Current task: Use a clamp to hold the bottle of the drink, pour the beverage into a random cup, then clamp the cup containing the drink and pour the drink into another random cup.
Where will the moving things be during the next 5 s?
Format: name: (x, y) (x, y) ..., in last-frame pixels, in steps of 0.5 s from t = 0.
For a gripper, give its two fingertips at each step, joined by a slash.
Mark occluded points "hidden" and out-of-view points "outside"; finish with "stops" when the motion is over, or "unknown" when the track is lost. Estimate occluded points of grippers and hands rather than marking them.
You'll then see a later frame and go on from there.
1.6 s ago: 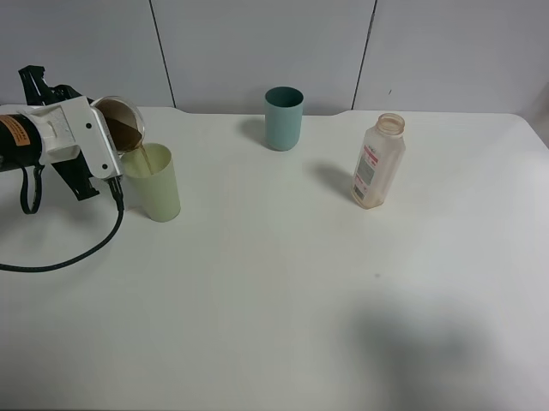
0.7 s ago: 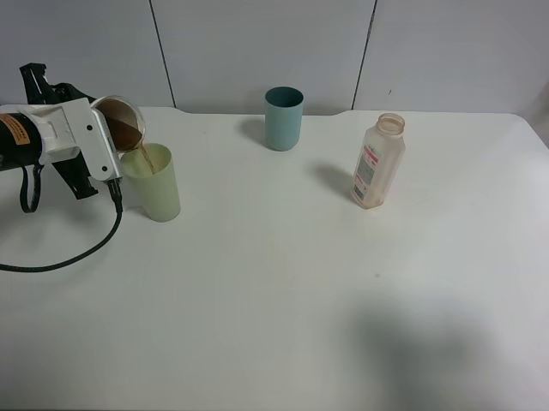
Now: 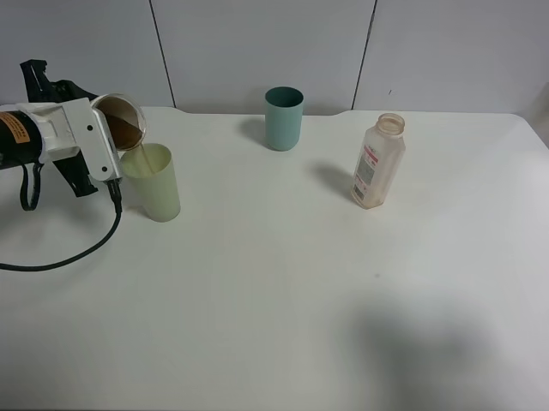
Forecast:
black two-finger gripper: (97, 96)/(106, 149) (101, 97)/(105, 150) (105, 98)/(104, 151) (105, 97)/(103, 151) (104, 93)/(101, 148) (104, 88)/(98, 143) (105, 86)/(97, 141) (106, 86)/(95, 140) stops

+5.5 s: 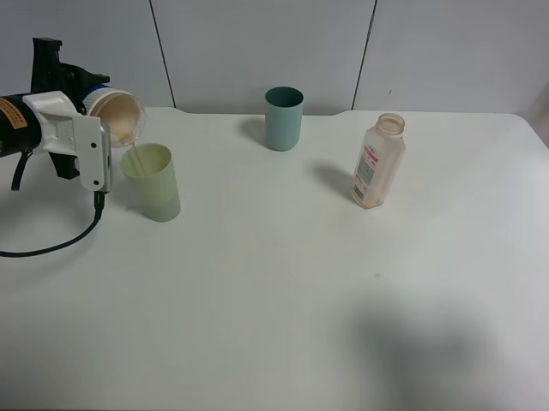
paper cup with blue sleeve: (104, 109) (104, 106) (105, 104) (104, 103) (102, 99) (95, 90) (78, 85) (56, 90) (33, 94) (45, 114) (53, 132)
black two-finger gripper: (109, 79)/(93, 134) (109, 74)/(94, 131) (109, 72)/(95, 129) (107, 72)/(100, 129) (99, 72)/(112, 125) (73, 72)/(126, 113) (49, 81)/(112, 102) (30, 88)/(90, 101) (12, 96)/(69, 99) (22, 118)/(77, 119) (29, 138)/(84, 137)

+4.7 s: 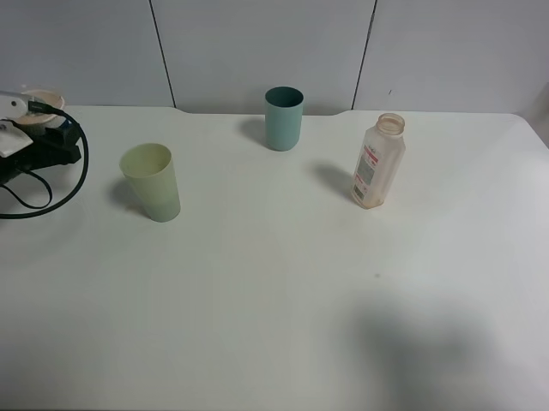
paper cup with blue sleeve: (47, 123) (57, 139) (61, 138) (68, 139) (69, 139) stops
black two-finger gripper: (24, 128)/(78, 128) (34, 145)/(88, 143) (38, 143)/(92, 140) (45, 143)/(99, 140) (46, 143)/(100, 140) (44, 142)/(102, 139) (36, 133)/(101, 130) (26, 110)/(87, 109) (5, 77)/(64, 75) outside outside

